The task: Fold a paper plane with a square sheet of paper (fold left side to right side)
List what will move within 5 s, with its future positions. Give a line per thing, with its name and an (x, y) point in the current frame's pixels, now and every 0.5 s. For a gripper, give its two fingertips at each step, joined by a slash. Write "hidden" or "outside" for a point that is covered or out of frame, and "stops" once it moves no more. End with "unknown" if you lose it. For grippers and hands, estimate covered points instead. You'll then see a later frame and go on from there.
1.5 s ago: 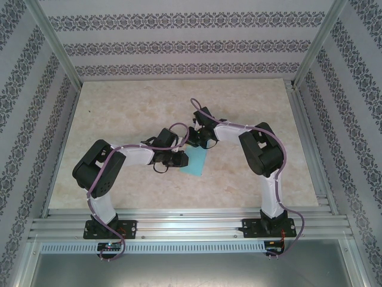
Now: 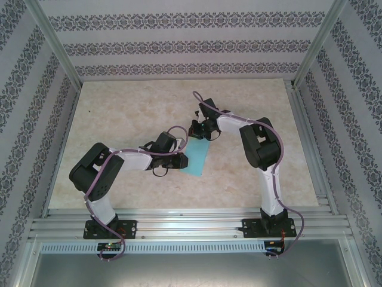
robot's left gripper: (184, 165)/(187, 165) (184, 166)/(186, 166) (184, 166)/(187, 166) (184, 166)/(187, 166) (184, 166)/(187, 166) (184, 166)/(187, 166) (184, 167)/(187, 167) (184, 167)/(187, 167) (185, 167)/(187, 167) (182, 171)/(185, 171) (177, 179)/(180, 179)
robot's right gripper: (190, 136)/(190, 136) (198, 126)/(198, 126) (191, 137)/(192, 138) (184, 146)/(184, 146) (184, 146)/(184, 146) (185, 144)/(185, 144) (190, 136)/(191, 136) (197, 128)/(198, 128) (189, 146)/(190, 146) stops

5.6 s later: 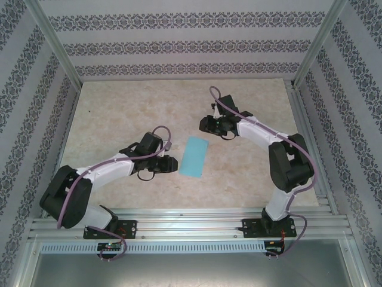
robot's left gripper: (172, 169)/(177, 168) (178, 168)/(182, 168) (179, 169)/(183, 168) (179, 169)/(183, 168) (179, 169)/(183, 168) (179, 169)/(183, 168) (178, 161)/(186, 163) (184, 166)/(193, 173) (192, 167)/(201, 176) (194, 169)/(196, 172) (195, 170)/(195, 170)
robot's right gripper: (200, 128)/(207, 130) (206, 144)/(212, 147) (203, 145)/(208, 148) (201, 145)/(205, 147) (201, 148)/(204, 150) (198, 155)/(201, 158) (198, 158)/(199, 159) (198, 158)/(199, 158) (198, 159)/(198, 159) (198, 159)/(198, 160) (199, 155)/(203, 158)

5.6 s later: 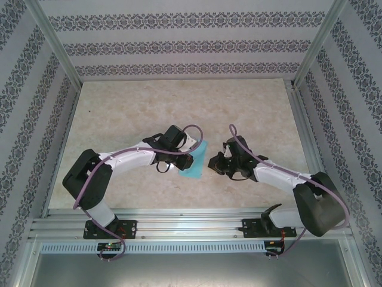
robot's left gripper: (191, 164)/(191, 164) (188, 163)/(188, 163) (188, 160)/(188, 160) (186, 160)/(186, 160) stops
robot's right gripper: (208, 166)/(208, 167) (197, 175)/(197, 175) (196, 175)/(196, 175) (195, 172)/(195, 172) (199, 167)/(199, 167) stops

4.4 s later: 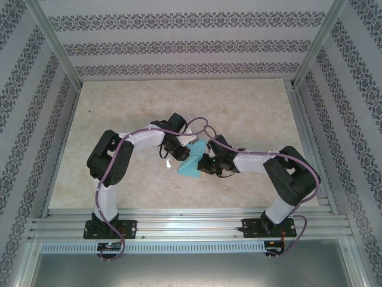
robot's right gripper: (198, 169)/(199, 169) (198, 169)/(199, 170) (198, 169)/(199, 170) (198, 169)/(199, 170) (198, 165)/(200, 166) (195, 155)/(196, 156) (194, 156)/(195, 157) (193, 156)/(194, 157) (194, 158)/(195, 159) stops

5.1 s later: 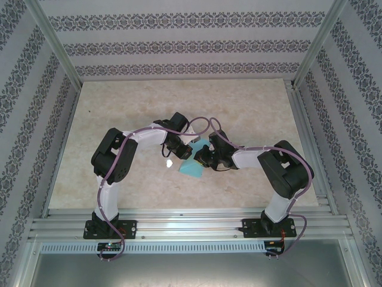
robot's left gripper: (188, 157)/(188, 157) (189, 157)/(189, 157) (182, 142)/(185, 144) (183, 155)/(184, 155) (190, 164)/(191, 164) (188, 168)/(189, 168) stops

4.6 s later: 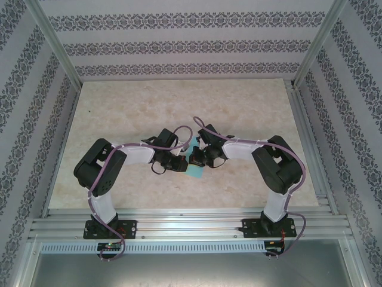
robot's right gripper: (190, 164)/(190, 164) (192, 165)/(192, 165) (200, 163)/(200, 163) (214, 159)/(215, 159) (200, 163)/(201, 163) (202, 163)/(202, 163) (203, 162)/(203, 162) (203, 162)/(203, 162) (203, 162)/(203, 162) (203, 162)/(203, 162) (191, 167)/(191, 167)

